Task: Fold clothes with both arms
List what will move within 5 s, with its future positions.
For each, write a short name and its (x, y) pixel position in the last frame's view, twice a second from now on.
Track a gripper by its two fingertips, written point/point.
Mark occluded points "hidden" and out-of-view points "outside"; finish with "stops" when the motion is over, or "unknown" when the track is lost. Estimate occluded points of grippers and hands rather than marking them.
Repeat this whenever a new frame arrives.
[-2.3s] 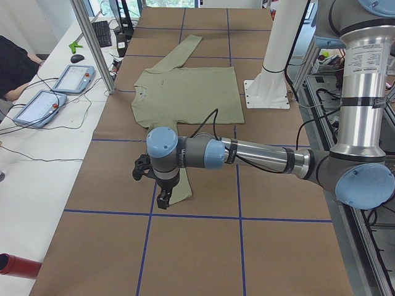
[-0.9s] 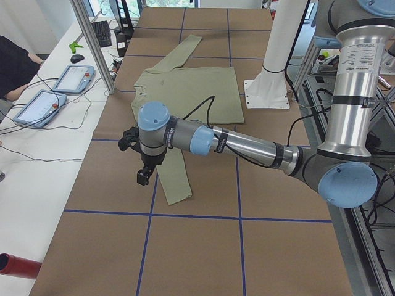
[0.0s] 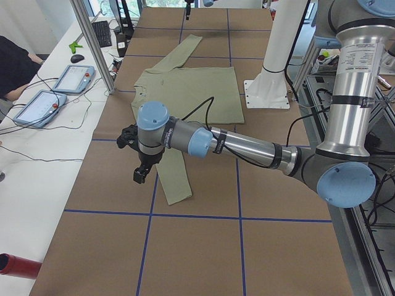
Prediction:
robot's right gripper: (187, 24)/(187, 20) (189, 33)/(189, 29) (191, 36)/(190, 32) (192, 37)/(191, 34) (191, 38)/(191, 35) (191, 38)/(191, 35) (191, 38)/(191, 35) (191, 37)/(191, 36) (188, 32)/(188, 32) (182, 21)/(182, 21) (175, 29)/(175, 28)

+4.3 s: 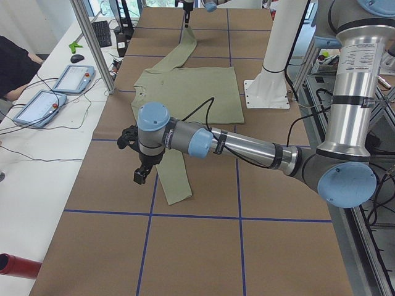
robot's left gripper: (142, 182)/(156, 164) (142, 182)/(156, 164) (142, 182)/(156, 164) (142, 182)/(156, 165) (143, 185)/(156, 167) (143, 185)/(156, 167) (143, 184)/(156, 166) (136, 180)/(151, 163) (151, 195)/(160, 176) (169, 209)/(174, 191) (170, 209)/(173, 195)
robot's right gripper: (185, 24)/(185, 23) (178, 25)/(178, 24) (167, 41)/(167, 40) (161, 63)/(161, 63) (163, 79)/(164, 79) (160, 87)/(160, 86) (155, 90)/(158, 82) (144, 74)/(148, 65) (143, 49)/(145, 41) (147, 37)/(148, 30) (148, 36)/(148, 29)

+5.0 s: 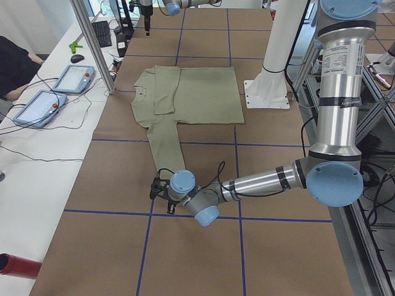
olive long-sleeved shirt: (183, 107) (183, 107) (183, 107) (183, 107) (183, 107) (183, 107) (183, 105) (184, 103) (184, 100) stops
robot's left gripper: (170, 209)/(173, 195) (168, 207)/(171, 194) (169, 206)/(172, 194) (170, 206)/(173, 195) (170, 204)/(172, 197) (171, 196)/(171, 196) (168, 174)/(168, 173) (158, 129)/(158, 128) (162, 89)/(162, 89) (167, 71)/(167, 71) (173, 69)/(173, 69)

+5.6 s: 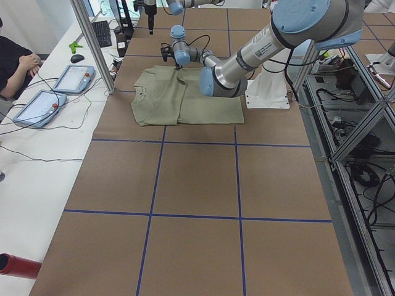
robot's left gripper: (178, 69)/(178, 69) (178, 68)/(176, 62) (177, 72)/(177, 61) (173, 89)/(174, 76) (188, 103)/(190, 89) (217, 115)/(216, 100) (237, 122)/(233, 110) (241, 123)/(237, 115) (242, 124)/(238, 117) (243, 120)/(242, 118) (244, 113)/(244, 112)
robot's right gripper: (151, 35)/(152, 28) (152, 35)/(152, 28) (154, 39)/(155, 32) (170, 48)/(172, 41) (199, 51)/(202, 46) (218, 58)/(221, 54) (225, 60)/(228, 56) stops

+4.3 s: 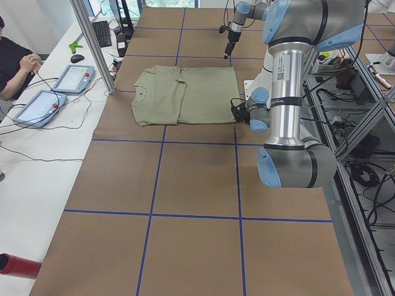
robot's left gripper: (242, 121)/(241, 118) (243, 116)/(243, 116) (247, 109)/(246, 108) (247, 108)/(247, 108) (247, 108)/(247, 108) (247, 108)/(247, 108) (247, 108)/(247, 107) (247, 108)/(247, 107) (247, 107)/(247, 107) (247, 107)/(247, 107) (249, 100)/(249, 100)
robot's right gripper: (225, 60)/(228, 56) (225, 60)/(229, 56) (227, 60)/(233, 57) (231, 64)/(237, 60) (231, 68)/(236, 65) (229, 69)/(234, 65) (229, 70)/(234, 66) (229, 70)/(234, 66) (229, 70)/(233, 67) (230, 70)/(231, 69) (231, 61)/(231, 61)

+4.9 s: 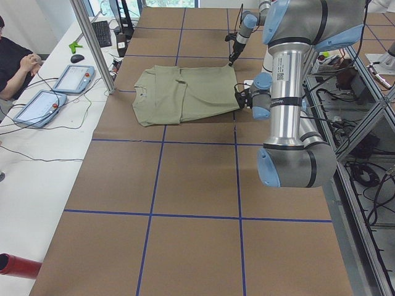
robot's left gripper: (248, 104)/(248, 104) (255, 82)/(254, 81) (237, 79)/(237, 78) (196, 83)/(196, 83) (171, 96)/(171, 95) (156, 115)/(156, 115) (156, 121)/(156, 120) (161, 117)/(162, 111) (184, 117)/(186, 104) (197, 123)/(198, 111) (201, 122)/(201, 112)
robot's right gripper: (230, 66)/(230, 65) (237, 41)/(238, 41) (227, 36)/(227, 36) (196, 38)/(196, 38) (172, 48)/(172, 47) (159, 59)/(159, 58) (159, 61)/(160, 61) (156, 64)/(161, 58) stops

